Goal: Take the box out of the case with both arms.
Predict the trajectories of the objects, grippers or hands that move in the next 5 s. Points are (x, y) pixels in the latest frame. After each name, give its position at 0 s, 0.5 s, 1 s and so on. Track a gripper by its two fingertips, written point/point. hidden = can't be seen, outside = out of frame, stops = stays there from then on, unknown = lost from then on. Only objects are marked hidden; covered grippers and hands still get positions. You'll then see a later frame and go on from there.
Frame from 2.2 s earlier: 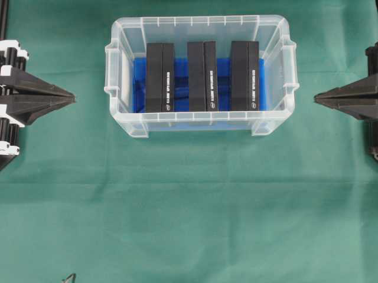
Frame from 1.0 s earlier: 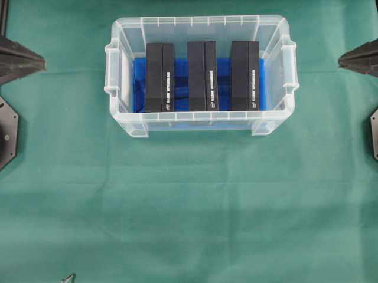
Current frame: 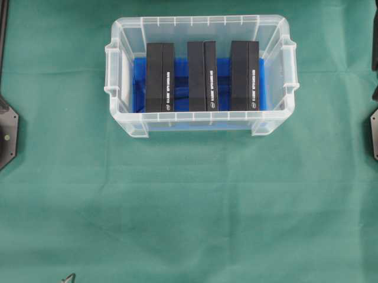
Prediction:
left gripper: (8, 106)/(7, 111) outside outside outside outside outside (18, 64)/(43, 64) (42, 59)/(73, 59) (86, 51)/(123, 51) (120, 52)/(157, 52) (134, 53)/(170, 53)
right gripper: (373, 96)/(373, 100) outside outside outside outside outside (356, 50)/(377, 50) (324, 49)/(356, 49) (266, 45)/(305, 45) (233, 44)/(271, 44) (227, 46)/(265, 46)

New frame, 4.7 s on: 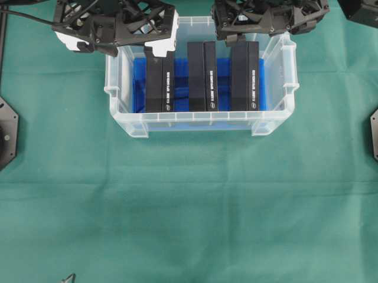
left gripper: (130, 53)/(167, 53) (136, 53)/(173, 53) (140, 54)/(177, 54) (141, 53)/(177, 53) (141, 52)/(177, 52) (141, 51)/(177, 51) (141, 51)/(177, 51) (141, 55)/(177, 55) (142, 66)/(179, 66) (143, 74)/(179, 74) (145, 81)/(180, 81)
right gripper: (228, 46)/(266, 46) (227, 46)/(265, 46) (227, 47)/(265, 47) (227, 47)/(265, 47) (227, 47)/(265, 47) (228, 48)/(266, 48) (228, 48)/(266, 48) (228, 54)/(265, 53) (226, 66)/(263, 65) (225, 73)/(261, 72) (224, 80)/(259, 78)

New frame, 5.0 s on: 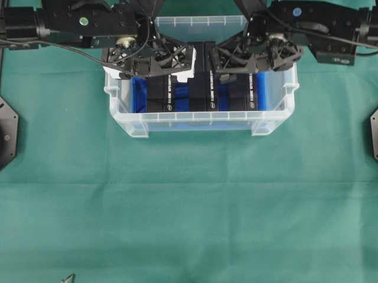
black camera box: (161, 80) (163, 80) (162, 80) (161, 80) (158, 81) (154, 77) (152, 70) (149, 62) (146, 55) (143, 52) (142, 52)
black camera box: (243, 78) (240, 79) (241, 79) (243, 80) (245, 80) (249, 74) (251, 64) (255, 47) (260, 30) (263, 25) (265, 26)
left gripper: (145, 81)/(180, 81) (149, 81)/(179, 81) (149, 82)/(177, 82) (148, 82)/(176, 83) (144, 81)/(173, 81) (140, 73)/(171, 74) (136, 61)/(169, 61) (131, 48)/(166, 49) (126, 39)/(164, 40) (123, 37)/(162, 38) (122, 36)/(161, 37)
right gripper: (224, 80)/(259, 78) (224, 81)/(255, 79) (227, 81)/(255, 79) (228, 81)/(257, 78) (230, 80)/(259, 77) (233, 71)/(264, 68) (234, 55)/(267, 51) (236, 35)/(272, 32) (241, 19)/(279, 15) (243, 14)/(283, 11) (245, 14)/(285, 11)

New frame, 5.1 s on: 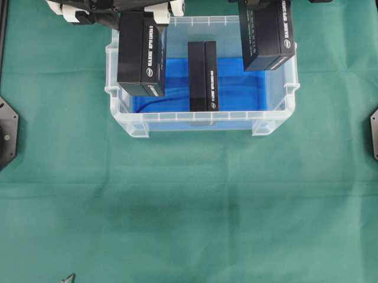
black camera box: (142, 52) (142, 52) (142, 52) (142, 54) (142, 58) (142, 62) (138, 103) (132, 153) (127, 203) (123, 212) (122, 215)
black camera box: (266, 26) (266, 28) (266, 28) (265, 30) (265, 33) (264, 37) (269, 79) (274, 129) (280, 180) (283, 187) (285, 190)
left gripper: (122, 36)/(161, 37) (122, 36)/(161, 37) (122, 36)/(161, 37) (122, 39)/(161, 40) (122, 43)/(161, 44) (122, 47)/(161, 49) (117, 91)/(158, 93) (111, 143)/(153, 146) (105, 196)/(149, 199) (101, 205)/(145, 208) (99, 208)/(144, 212)
right gripper: (246, 15)/(286, 12) (246, 16)/(286, 14) (246, 16)/(286, 14) (245, 19)/(285, 16) (245, 23)/(285, 19) (244, 26)/(284, 23) (248, 72)/(289, 68) (253, 127)/(295, 123) (259, 182)/(302, 177) (262, 189)/(305, 185) (263, 192)/(307, 187)

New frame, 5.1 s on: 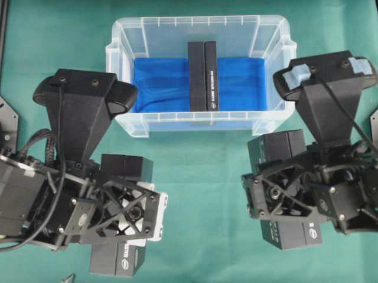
black camera box: (122, 215) (122, 215) (122, 212) (122, 208) (125, 208) (127, 207) (130, 207) (136, 212) stops
black camera box: (285, 190) (285, 190) (287, 188) (284, 187) (276, 192) (267, 196) (260, 201) (257, 201) (256, 199) stops
left gripper: (99, 208)/(144, 212) (99, 208)/(144, 212) (100, 205)/(144, 208) (104, 203)/(141, 205) (108, 202)/(142, 204) (112, 202)/(143, 203) (116, 202)/(145, 203) (120, 206)/(150, 207) (115, 205)/(153, 207) (112, 205)/(153, 207) (100, 194)/(145, 198)
right gripper: (263, 192)/(307, 187) (263, 192)/(307, 187) (266, 191)/(308, 186) (266, 191)/(302, 187) (258, 195)/(292, 191) (251, 199)/(283, 194) (245, 202)/(274, 198) (243, 202)/(273, 198) (237, 202)/(275, 197) (237, 201)/(278, 196) (244, 194)/(288, 189)

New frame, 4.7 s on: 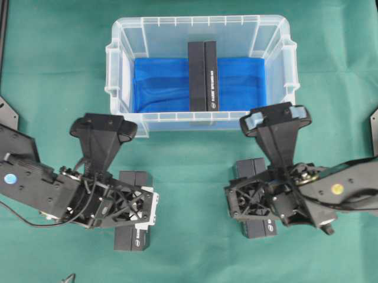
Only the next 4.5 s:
left gripper: (109, 203)/(151, 206) (96, 189)/(142, 194) (94, 182)/(141, 186) (74, 176)/(122, 180) (44, 171)/(92, 176) (18, 166)/(63, 171) (0, 163)/(40, 167) (0, 157)/(46, 161) (2, 134)/(50, 138) (8, 101)/(53, 106)
right gripper: (239, 199)/(281, 195) (246, 191)/(291, 186) (245, 186)/(292, 181) (259, 179)/(306, 174) (281, 172)/(328, 166) (307, 162)/(354, 157) (331, 153)/(377, 147) (331, 145)/(377, 139) (332, 119)/(377, 113) (338, 75)/(377, 68)

